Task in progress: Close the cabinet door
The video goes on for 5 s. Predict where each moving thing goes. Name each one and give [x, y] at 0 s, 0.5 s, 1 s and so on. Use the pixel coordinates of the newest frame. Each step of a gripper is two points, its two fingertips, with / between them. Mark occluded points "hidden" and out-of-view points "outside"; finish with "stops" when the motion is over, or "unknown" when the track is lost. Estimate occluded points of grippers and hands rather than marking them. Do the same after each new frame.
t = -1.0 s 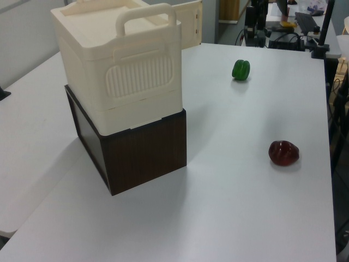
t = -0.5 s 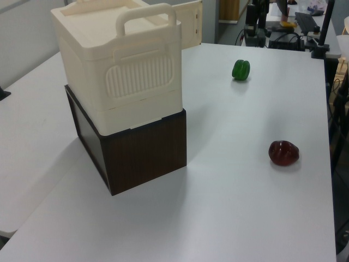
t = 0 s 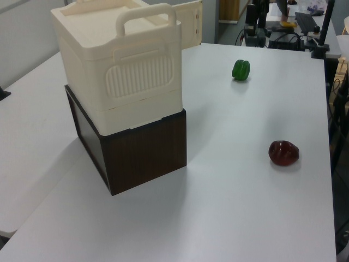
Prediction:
cream cabinet door: [177, 30] [177, 30] [177, 30] [177, 30] [177, 30] [177, 30] [179, 33] [182, 40] [178, 45] [173, 48] [168, 50]
gripper: [262, 28]/[253, 36] [258, 35]/[255, 38] [247, 34]/[247, 34] [235, 21]/[236, 21] [209, 21]/[209, 21] [195, 20]/[195, 21] [196, 34]/[196, 34] [202, 42]/[202, 42] [193, 57]/[194, 58] [188, 65]/[188, 65] [176, 68]/[176, 68]

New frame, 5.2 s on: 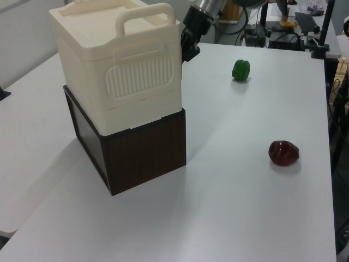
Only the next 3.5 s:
gripper: [174, 70]/[174, 71] [169, 68]/[169, 68] [170, 69]/[170, 69] [202, 68]/[202, 69] [234, 53]/[233, 56] [253, 34]/[243, 42] [255, 33]/[244, 41] unknown

